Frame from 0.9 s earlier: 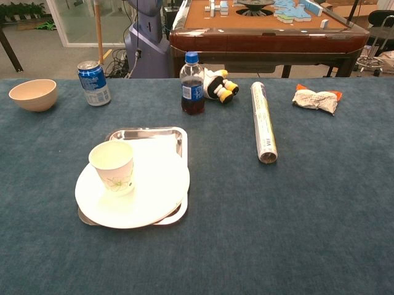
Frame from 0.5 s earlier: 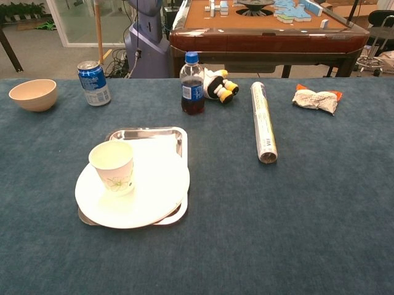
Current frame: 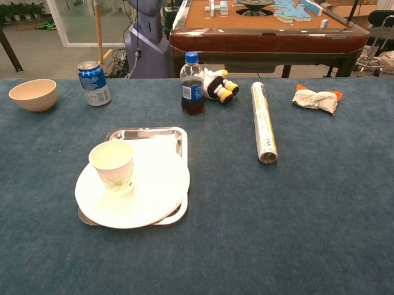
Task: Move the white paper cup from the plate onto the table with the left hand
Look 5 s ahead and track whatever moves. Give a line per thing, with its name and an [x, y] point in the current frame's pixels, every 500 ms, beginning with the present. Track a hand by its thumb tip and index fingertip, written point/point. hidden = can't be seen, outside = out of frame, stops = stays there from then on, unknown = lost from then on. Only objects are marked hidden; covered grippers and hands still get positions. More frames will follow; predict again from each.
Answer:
left robot hand: outside [0, 144]/[10, 96] [16, 167]/[51, 122] [50, 177]/[94, 138] [78, 176]/[117, 143] [90, 181]/[126, 152] [92, 183]/[121, 159] [91, 180]/[113, 162] [92, 178]/[108, 163] [92, 177]/[102, 165] [91, 176]/[95, 167]

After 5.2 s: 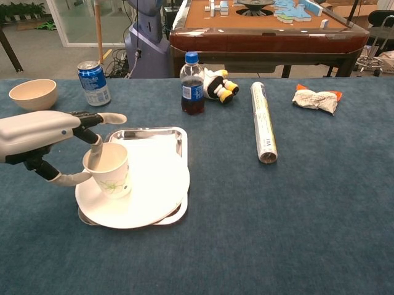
white paper cup with floral print: [108, 170] [101, 165] [90, 153] [82, 137] [70, 128] [65, 133] [61, 137] [63, 144] [70, 146] [64, 151] [65, 152]
left robot hand: [91, 175]/[92, 168] [87, 170]/[85, 163] [83, 161]/[78, 155] [73, 144]/[67, 136] [62, 134]/[56, 128] [57, 138]/[50, 132] [53, 143]/[48, 138] [54, 153]/[52, 146] [62, 159]/[72, 145] [65, 146]/[91, 122] [57, 132]/[91, 95]

